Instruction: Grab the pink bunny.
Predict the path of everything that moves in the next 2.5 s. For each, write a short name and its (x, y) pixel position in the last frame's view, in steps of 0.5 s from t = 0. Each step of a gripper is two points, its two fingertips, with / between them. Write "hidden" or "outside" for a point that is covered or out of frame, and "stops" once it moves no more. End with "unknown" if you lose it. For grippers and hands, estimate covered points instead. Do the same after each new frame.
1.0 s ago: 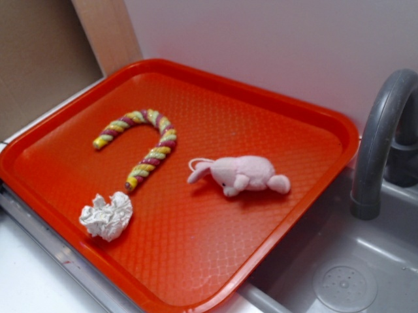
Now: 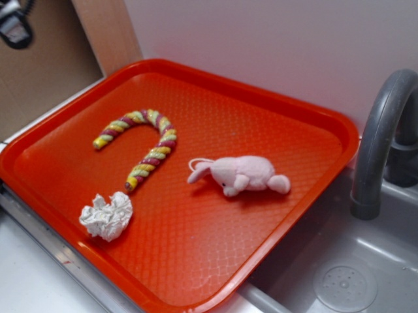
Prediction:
pink plush bunny: (241, 175) (242, 175) (243, 175) (234, 166) (185, 125) (135, 83)
black robot gripper: outside outside outside (219, 182)/(222, 157) (172, 140)/(175, 117) (126, 97)/(128, 76)

